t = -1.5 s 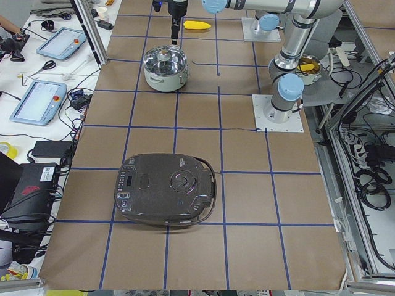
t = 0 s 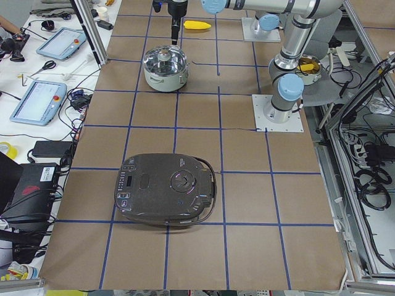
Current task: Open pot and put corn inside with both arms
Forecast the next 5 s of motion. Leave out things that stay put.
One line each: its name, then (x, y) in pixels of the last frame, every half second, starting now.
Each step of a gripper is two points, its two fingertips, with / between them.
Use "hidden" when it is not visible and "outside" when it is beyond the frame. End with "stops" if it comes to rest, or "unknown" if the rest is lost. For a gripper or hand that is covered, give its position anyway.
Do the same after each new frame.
glass pot lid: (165, 59) (165, 59) (165, 59) (165, 59) (165, 59) (165, 59) (165, 59) (165, 59) (165, 58) (164, 54) (165, 69)
robot's left gripper: (174, 46)/(176, 33) (176, 46)/(177, 33) (176, 45)/(177, 33) (170, 44)/(171, 32) (162, 49)/(163, 37) (161, 57)/(162, 45) (162, 61)/(163, 50) (162, 61)/(163, 53) (162, 59)/(163, 53) (161, 53)/(161, 47) (158, 84)/(158, 76)
robot's right gripper: outside outside outside outside outside (188, 10)/(190, 3) (193, 24)/(193, 16) (193, 29)/(194, 21) (194, 31)/(194, 24) (194, 34)/(195, 27) (191, 31)/(192, 27)

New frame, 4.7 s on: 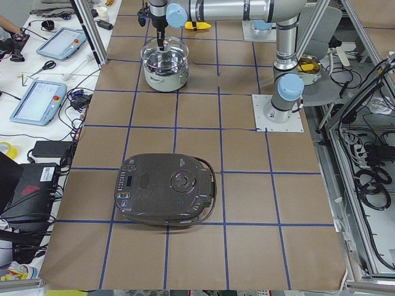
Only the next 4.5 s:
glass pot lid: (164, 52) (166, 82) (169, 112) (170, 129) stops
yellow corn cob: (197, 25) (186, 23) (175, 20) (166, 28) (162, 42) (161, 49) (161, 57) (164, 67) stops
robot's left gripper: (158, 61)/(158, 54) (160, 102)/(160, 94) (166, 126)/(166, 118) (168, 129)/(168, 121) (167, 131)/(167, 120) (164, 126)/(164, 111) (169, 108)/(169, 93) (179, 79)/(176, 65) (180, 56)/(178, 42) (180, 44)/(180, 32)
robot's right gripper: (194, 33)/(194, 28) (186, 27)/(187, 23) (173, 22)/(174, 18) (162, 35)/(163, 32) (159, 53)/(161, 50) (158, 62)/(159, 58) (161, 64)/(162, 55) (163, 48)/(164, 38) (169, 13)/(171, 5) (186, 2)/outside

